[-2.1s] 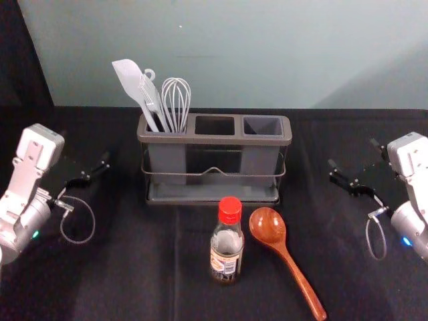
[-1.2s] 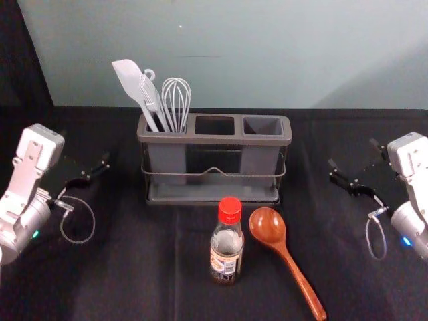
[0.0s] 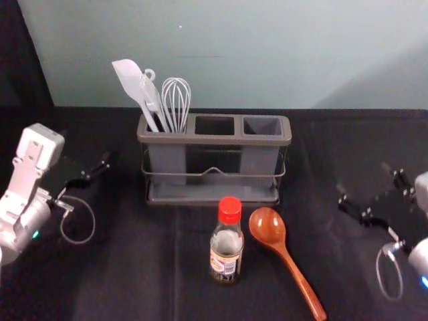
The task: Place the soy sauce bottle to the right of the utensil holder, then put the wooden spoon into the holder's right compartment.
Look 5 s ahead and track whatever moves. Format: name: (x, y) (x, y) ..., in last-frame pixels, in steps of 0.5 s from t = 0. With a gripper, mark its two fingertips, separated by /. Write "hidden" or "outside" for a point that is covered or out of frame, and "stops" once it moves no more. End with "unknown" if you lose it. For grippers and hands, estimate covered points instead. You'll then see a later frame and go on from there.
soy sauce bottle with red cap: (227, 242) (227, 242) (227, 242) (227, 242) (227, 242) (227, 242) (231, 236) (237, 225) (285, 212) (319, 193) (321, 179)
robot's right gripper: (343, 188)/(384, 167) (311, 203)/(353, 182) (267, 230)/(304, 203) (232, 239)/(270, 207) (209, 226)/(248, 194) (203, 224)/(239, 194) (217, 213)/(235, 198) (226, 198)/(242, 185) (282, 184)/(299, 173) (328, 162)/(344, 152) (322, 145)/(338, 137)

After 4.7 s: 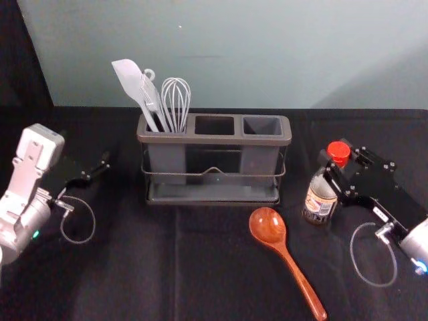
soy sauce bottle with red cap: (325, 184) (318, 175) (311, 166) (305, 160) (301, 159) stops
robot's right gripper: (325, 156)/(341, 146) (317, 137)/(332, 130) (312, 130)/(327, 124) (311, 131)/(325, 125) (310, 123)/(345, 109) (298, 162)/(342, 142) (256, 213)/(296, 191) (255, 215)/(295, 194) (254, 215)/(295, 194) (260, 229)/(300, 210) (257, 239)/(295, 219)

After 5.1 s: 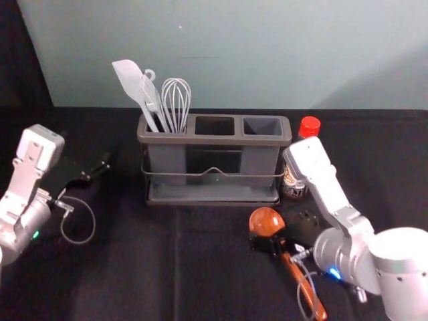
wooden spoon: (284, 254) (284, 254) (284, 254) (284, 254) (284, 254) (285, 253) (288, 249) (291, 245) (298, 210) (328, 201) (327, 201)
robot's right gripper: (255, 237)/(293, 217) (250, 231)/(286, 212) (249, 234)/(285, 215) (249, 234)/(285, 216) (249, 234)/(285, 216) (251, 233)/(284, 215) (251, 227)/(282, 210) (252, 222)/(284, 198) (262, 186)/(301, 159) (298, 170)/(343, 152) (297, 170)/(342, 152)

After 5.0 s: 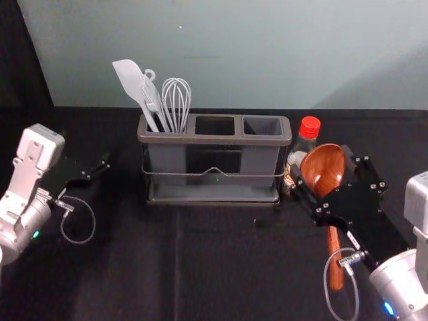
wooden spoon: (327, 201) (326, 171) (294, 93) (269, 46) (262, 62) (264, 95) (265, 106) (264, 108) (259, 113) (253, 118) (251, 120)
robot's right gripper: (297, 170)/(342, 152) (297, 144)/(343, 124) (262, 65)/(305, 35) (233, 18)/outside (240, 33)/(279, 15) (244, 69)/(281, 55) (247, 77)/(284, 64) (246, 77)/(283, 63) (244, 80)/(281, 66) (246, 70)/(292, 54) (318, 39)/(370, 23)

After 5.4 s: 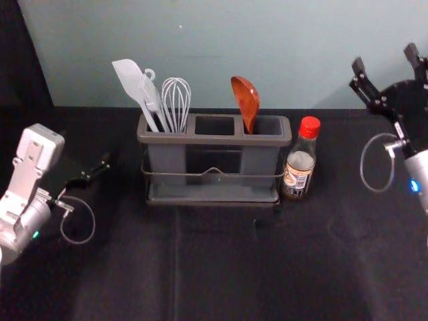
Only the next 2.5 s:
robot's right gripper: (361, 64)/(413, 50) (348, 130)/(392, 113) (339, 142)/(379, 127) stops

